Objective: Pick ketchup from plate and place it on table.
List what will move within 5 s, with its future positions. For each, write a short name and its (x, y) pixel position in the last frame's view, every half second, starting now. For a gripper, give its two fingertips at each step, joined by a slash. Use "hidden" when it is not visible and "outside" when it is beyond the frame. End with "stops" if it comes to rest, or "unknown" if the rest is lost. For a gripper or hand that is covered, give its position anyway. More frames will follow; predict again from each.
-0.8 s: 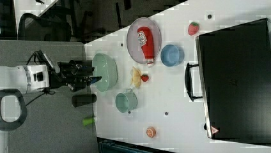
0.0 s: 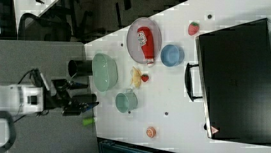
red ketchup bottle: (146, 44) (146, 44) (146, 44) (146, 44) (146, 44) (146, 44) (144, 42) (137, 43) (121, 46) (107, 49) (132, 69)
black robot gripper: (88, 86)/(99, 103) (106, 75)/(117, 86) (122, 65)/(133, 71) (133, 59)/(143, 61) (140, 52)/(151, 53) (144, 47)/(155, 46) (145, 44)/(153, 44) (138, 45)/(146, 44) (123, 48)/(131, 48) (110, 52)/(118, 52) (134, 71)/(142, 73)

